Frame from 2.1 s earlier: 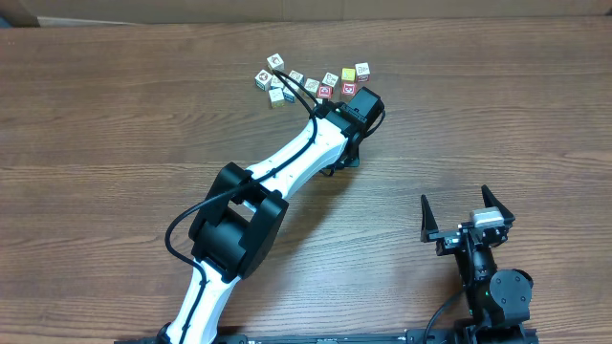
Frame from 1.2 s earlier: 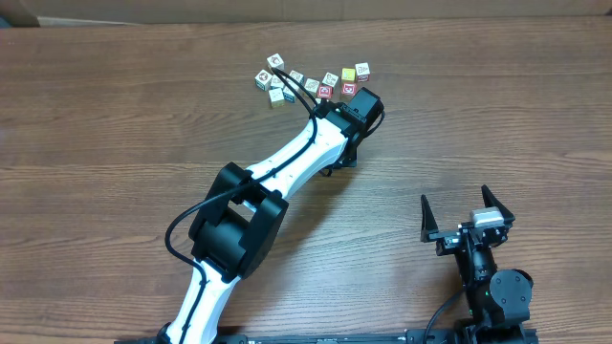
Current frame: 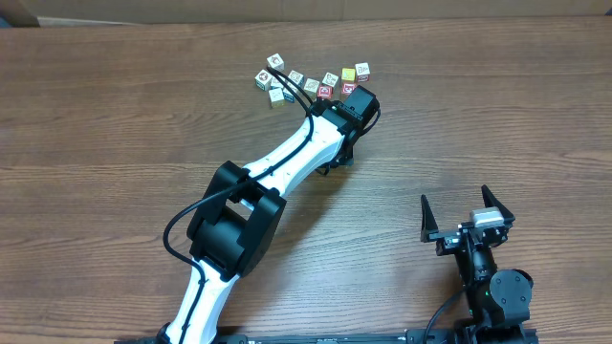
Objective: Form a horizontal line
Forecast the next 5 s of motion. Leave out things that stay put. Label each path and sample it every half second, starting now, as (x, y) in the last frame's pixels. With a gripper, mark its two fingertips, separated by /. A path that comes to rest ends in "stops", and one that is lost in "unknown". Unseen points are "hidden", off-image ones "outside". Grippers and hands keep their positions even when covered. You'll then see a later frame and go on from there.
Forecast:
robot's left gripper: (320, 156)/(320, 156) (318, 157)/(318, 157) (317, 157)/(317, 157) (317, 156)/(317, 156) (318, 155)/(318, 155) (324, 141)/(324, 141) (301, 127)/(301, 127) (209, 119)/(213, 117) (180, 130)/(219, 109) stops

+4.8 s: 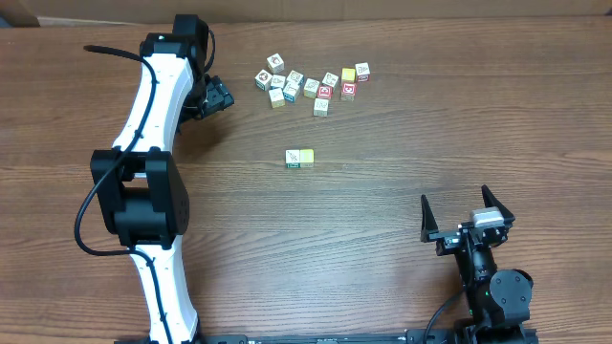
robot's right gripper: (427, 197)/(481, 187) (427, 197)/(481, 187) (427, 197)/(480, 187) (426, 197)/(480, 186) (430, 193)/(472, 191) (425, 195)/(463, 192) (416, 201)/(453, 195) (424, 186)/(464, 182) (408, 154)/(451, 167) (380, 164)/(418, 180) (398, 170)/(398, 170)

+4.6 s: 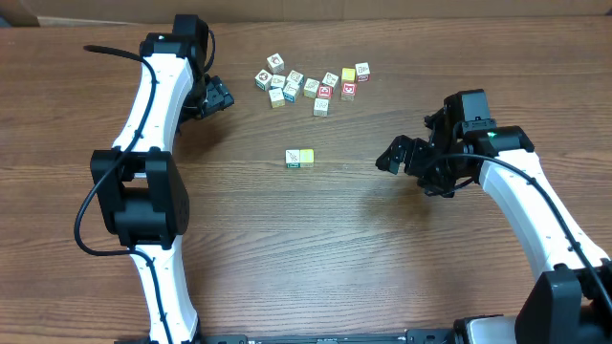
robot's right gripper: (380, 164)/(416, 180) (398, 170)/(398, 170) (393, 166)/(402, 170) (380, 160)/(417, 175) (383, 139)/(421, 152) (383, 139)/(421, 152) (383, 139)/(421, 152) (383, 137)/(421, 150) (369, 100)/(406, 108) (333, 93)/(379, 89) (327, 90)/(372, 87)

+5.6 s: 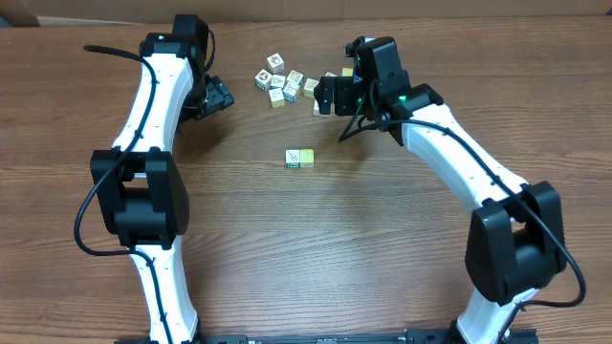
robot's right gripper: (319, 92)/(360, 90) (315, 101)/(354, 99) (302, 105)/(336, 101) (298, 105)/(332, 101) (302, 111)/(335, 107) (304, 113)/(332, 109) (307, 105)/(334, 102) (311, 103)/(333, 101) (321, 104)/(342, 102) stops

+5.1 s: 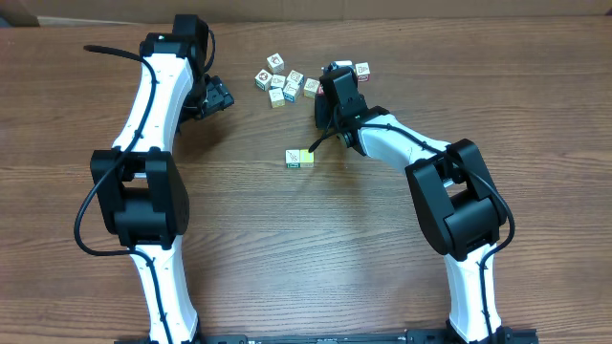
robot's right gripper: (322, 102)/(339, 101) (319, 103)/(341, 100) (321, 105)/(340, 103) (321, 106)/(335, 104) (324, 107)/(334, 106) (328, 110)/(337, 109) (339, 107)/(348, 106) (351, 136)/(360, 135) (351, 156)/(360, 156) (344, 157)/(353, 157) (341, 153)/(350, 153)

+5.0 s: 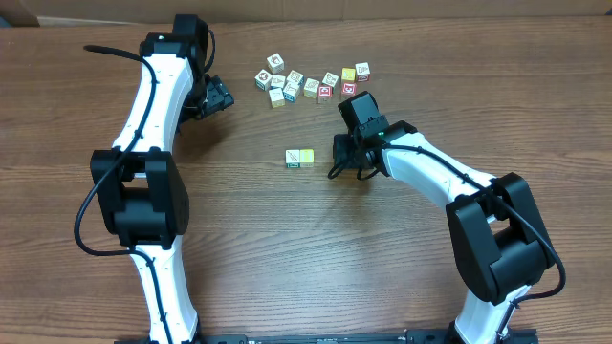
robot's right gripper: (341, 153)/(350, 153) (341, 155)/(350, 155) (337, 155)/(351, 155) (330, 156)/(358, 155) (324, 147)/(359, 147) (334, 128)/(375, 131) (358, 137)/(380, 139) (368, 141)/(374, 141) (371, 146)/(371, 146) (369, 145)/(369, 145) (365, 146)/(365, 146)

